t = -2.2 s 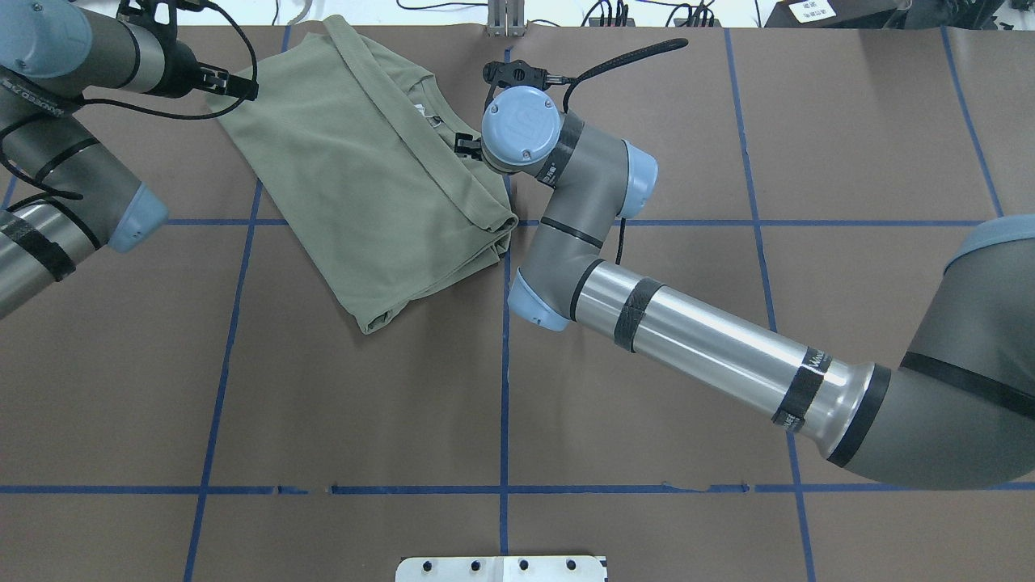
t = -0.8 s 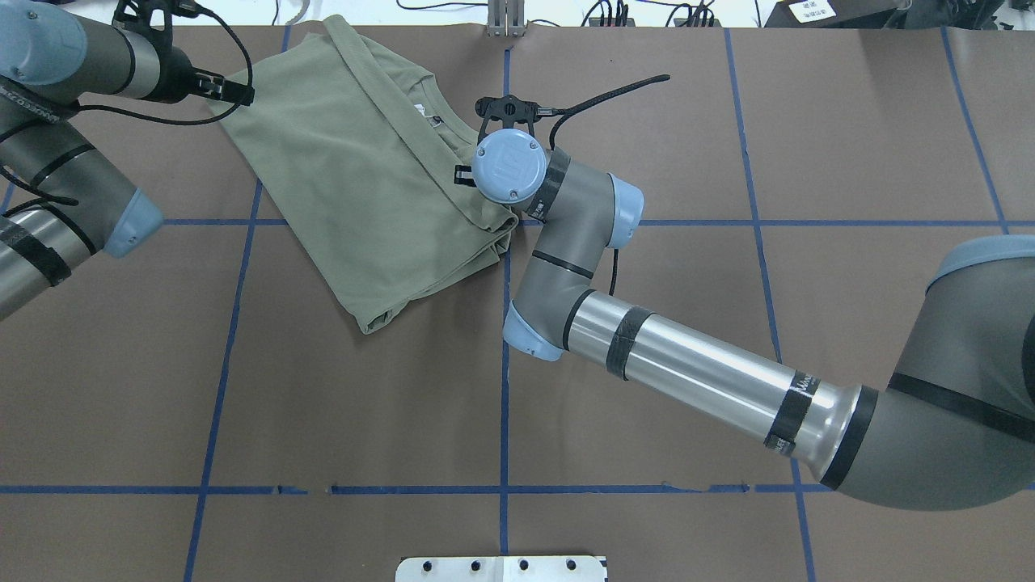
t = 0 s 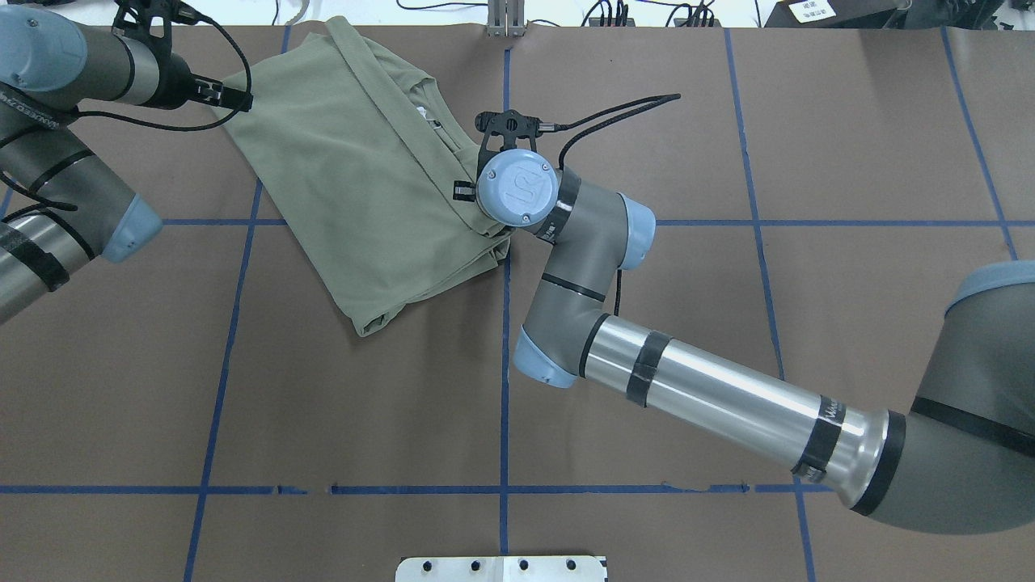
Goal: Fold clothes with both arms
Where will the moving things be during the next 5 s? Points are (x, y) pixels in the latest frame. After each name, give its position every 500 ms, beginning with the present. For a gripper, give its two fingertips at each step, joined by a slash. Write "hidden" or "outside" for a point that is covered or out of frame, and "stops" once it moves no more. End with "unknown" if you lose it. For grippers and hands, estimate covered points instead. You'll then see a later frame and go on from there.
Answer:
olive green shirt: (367, 175) (384, 208) (442, 260) (458, 281) (467, 294) (467, 294) (467, 294) (467, 294) (467, 294) (468, 294) (477, 296)
robot's left gripper: (199, 86)/(251, 102) (202, 87)/(254, 103) (206, 87)/(257, 103) (209, 88)/(260, 104) (215, 89)/(265, 106) (217, 93)/(267, 109) (216, 94)/(266, 110) (216, 95)/(266, 111) (216, 96)/(265, 112) (218, 99)/(268, 115) (221, 102)/(271, 118)
robot's right gripper: (491, 196)/(492, 196) (511, 241)/(512, 241) (556, 332)/(557, 332) (572, 381)/(574, 381) (540, 340)/(575, 339) (488, 280)/(549, 274) (498, 285)/(547, 274) (510, 295)/(547, 285) (525, 296)/(545, 291) (553, 294)/(554, 294) (605, 300)/(613, 297)

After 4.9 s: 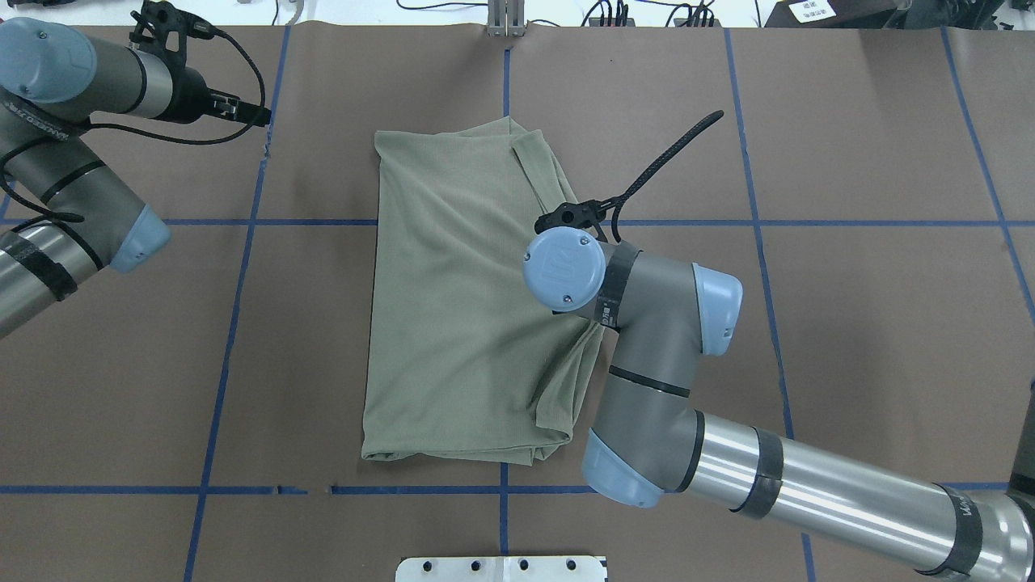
robot's right gripper: (600, 298)/(602, 298) (575, 296)/(622, 283) (522, 342)/(585, 335) (521, 388)/(580, 383) (556, 391)/(581, 387) (614, 384)/(614, 384) (563, 379)/(580, 378) (520, 369)/(556, 374) (536, 368)/(564, 371) (555, 371)/(566, 372) (590, 378)/(591, 378)

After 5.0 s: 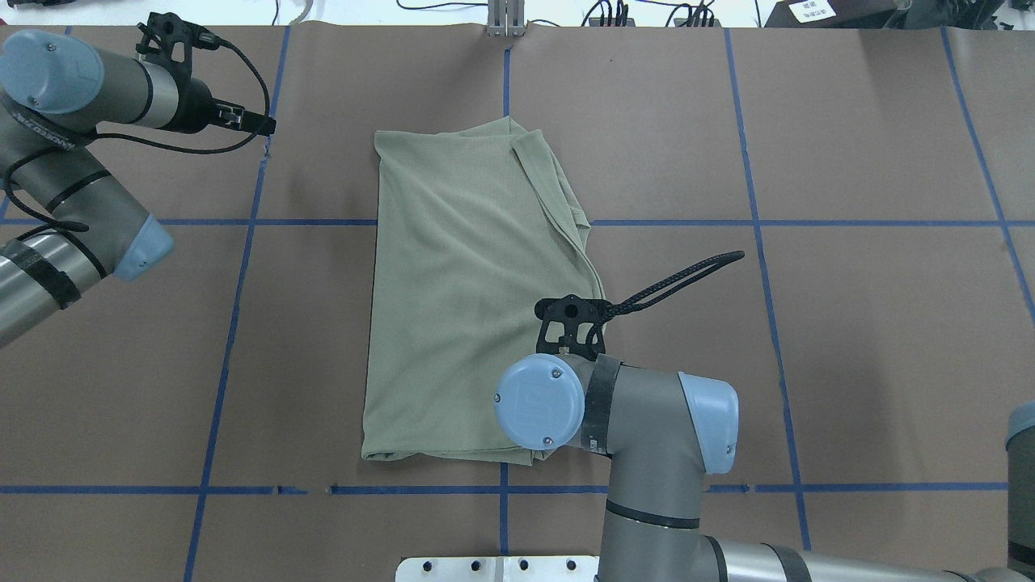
robot's right gripper: (591, 378)/(592, 378) (597, 378)/(613, 378) (571, 378)/(631, 374) (529, 294)/(590, 284) (528, 227)/(582, 209) (548, 229)/(598, 206) (560, 230)/(599, 212) (551, 230)/(588, 213) (554, 233)/(589, 217) (563, 230)/(595, 215) (610, 213)/(643, 199)

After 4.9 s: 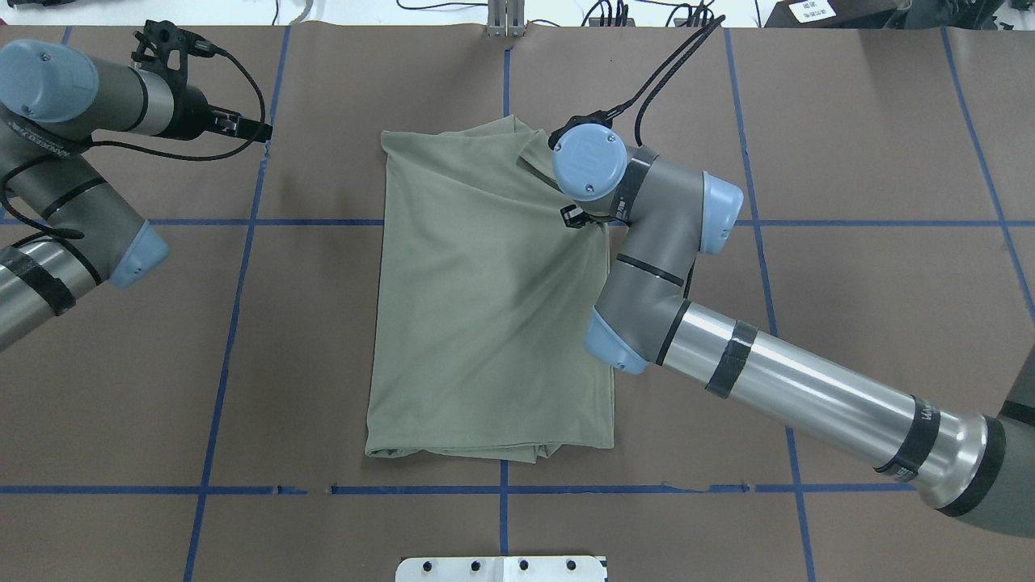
olive green shirt: (490, 294) (521, 283) stops
robot's right gripper: (596, 217)/(629, 203) (625, 197)/(661, 183) (566, 173)/(621, 157) (542, 162)/(596, 147) (538, 155)/(590, 140) (539, 150)/(590, 135) (550, 145)/(592, 131) (545, 138)/(582, 128) (544, 144)/(576, 136) (557, 140)/(563, 138) (574, 117)/(576, 117)

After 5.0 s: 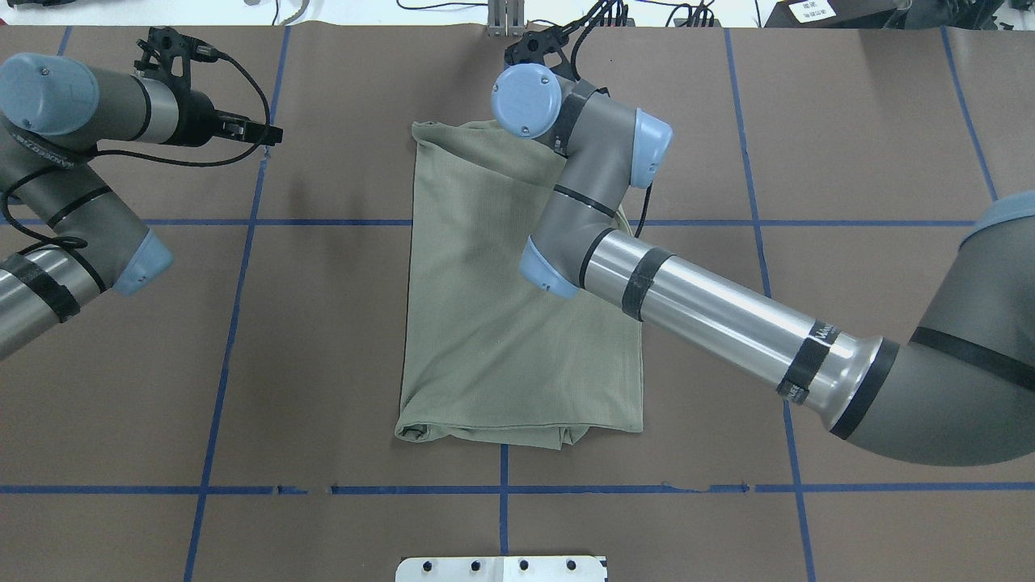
robot's left gripper: (235, 122)/(281, 136) (237, 124)/(284, 138) (240, 127)/(287, 139) (236, 152)/(283, 156) (280, 258)/(329, 249) (359, 359)/(411, 346) (386, 409)/(430, 400) (390, 423)/(432, 415) (410, 418)/(419, 416) (423, 411)/(425, 410) (424, 409)/(426, 408)
robot's right gripper: (576, 117)/(577, 116) (611, 107)/(614, 105) (562, 126)/(597, 112) (540, 186)/(596, 182) (568, 280)/(625, 293) (589, 313)/(646, 334) (583, 325)/(640, 346) (579, 332)/(636, 352) (573, 343)/(629, 364) (560, 352)/(600, 379) (565, 373)/(612, 406)

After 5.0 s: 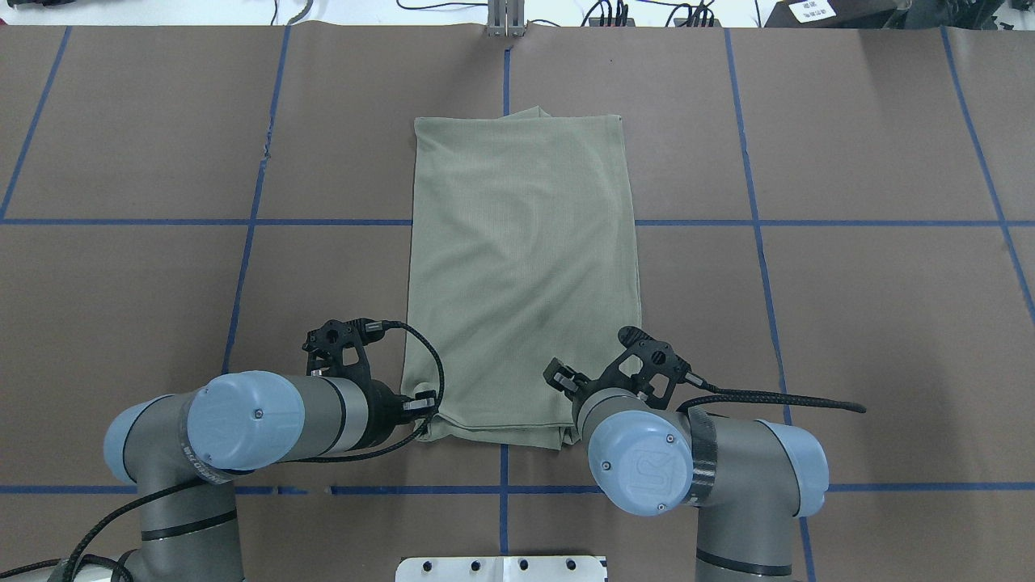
olive green shirt: (522, 278) (522, 278) (522, 278) (522, 278) (516, 304) (506, 338) (500, 346) (498, 326) (496, 317) (498, 313) (503, 306)
robot's left gripper: (424, 409)/(426, 408) (424, 408)/(426, 408) (423, 408)/(426, 407) (425, 408)/(427, 408) (418, 413)/(421, 412) (377, 437)/(380, 437) (383, 363)/(386, 363) (386, 295)/(389, 294) (380, 248)/(383, 247) (399, 240)/(401, 240) (400, 239)/(403, 238)
robot's right gripper: (565, 374)/(612, 407) (566, 394)/(610, 423) (566, 401)/(603, 424) (580, 411)/(583, 414) (573, 394)/(578, 396) (590, 404)/(595, 407) (564, 366)/(569, 368) (541, 288)/(545, 290) (539, 247)/(542, 249) (547, 235)/(551, 237) (557, 226)/(563, 228)

